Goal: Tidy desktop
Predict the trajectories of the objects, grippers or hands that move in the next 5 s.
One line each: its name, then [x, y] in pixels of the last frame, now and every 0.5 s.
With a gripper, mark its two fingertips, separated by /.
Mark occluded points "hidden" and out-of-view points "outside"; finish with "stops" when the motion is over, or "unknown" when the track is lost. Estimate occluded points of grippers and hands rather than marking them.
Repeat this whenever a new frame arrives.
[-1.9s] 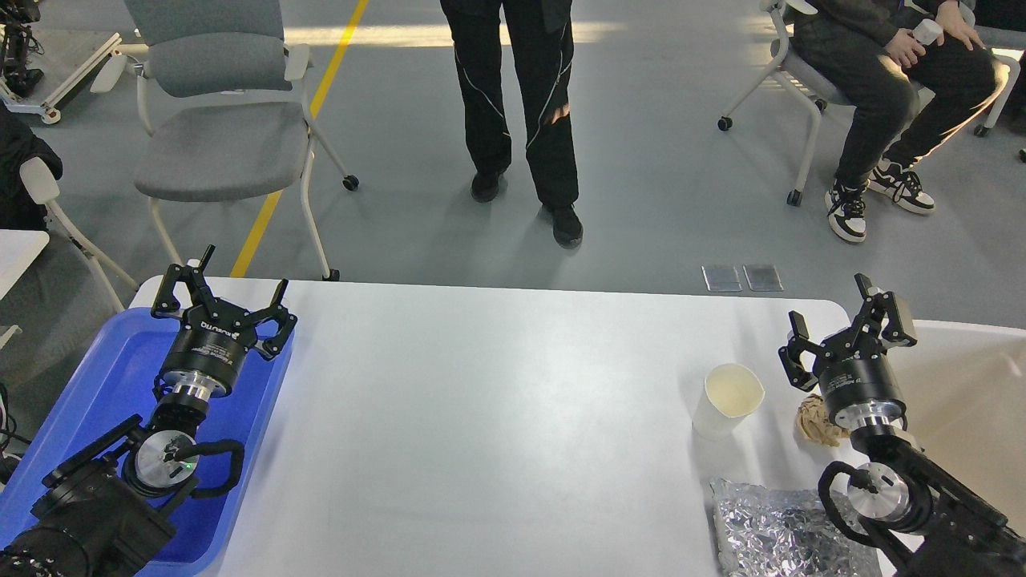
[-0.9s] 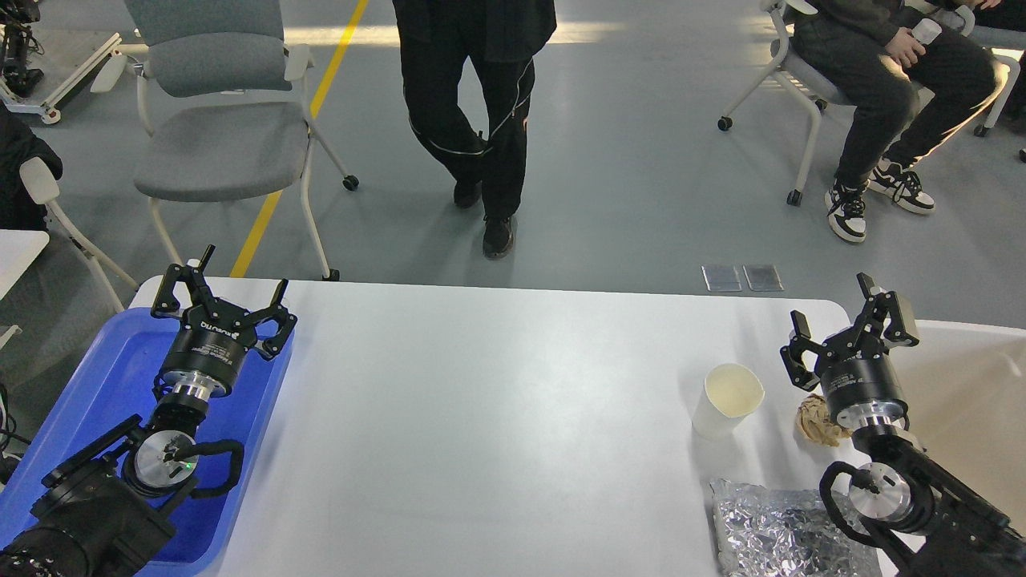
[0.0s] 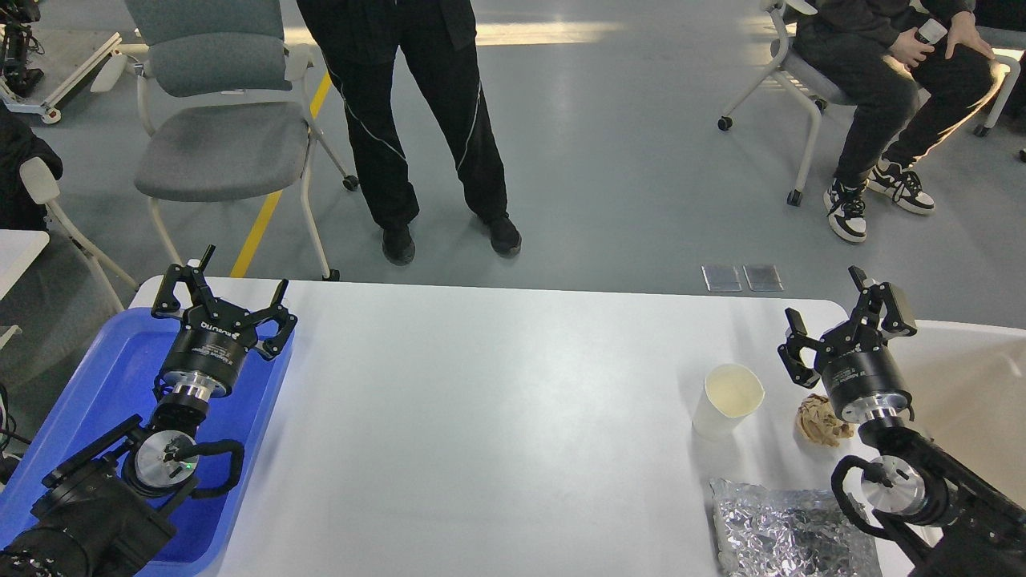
white paper cup: [728, 401] [728, 401] [728, 401] [728, 401] [728, 401] [728, 401] [726, 401] [723, 399] [723, 402] [745, 347] [792, 284]
robot's right gripper: [865, 268]/[806, 305] [880, 240]/[832, 289] [857, 234]/[841, 293] [806, 260]/[833, 306] [718, 330]/[769, 333] [717, 361]/[769, 349] [715, 369]/[752, 359] [735, 371]/[735, 371] [736, 372]/[736, 372] [762, 313]/[762, 313] [808, 251]/[808, 251]

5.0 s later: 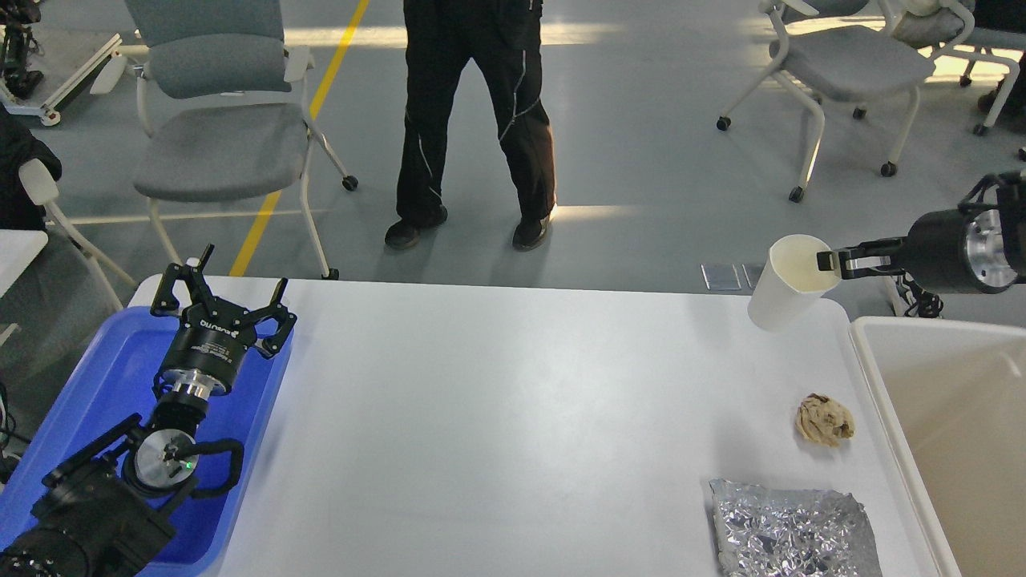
white paper cup: [794, 282] [814, 258] [907, 299] [982, 342] [988, 390] [1007, 437] [1014, 460] [1008, 449] [938, 495] hidden hidden
robot's right gripper: [809, 248]/[809, 248] [833, 222]/[833, 222] [954, 263]/[954, 263] outside outside outside outside outside outside outside outside

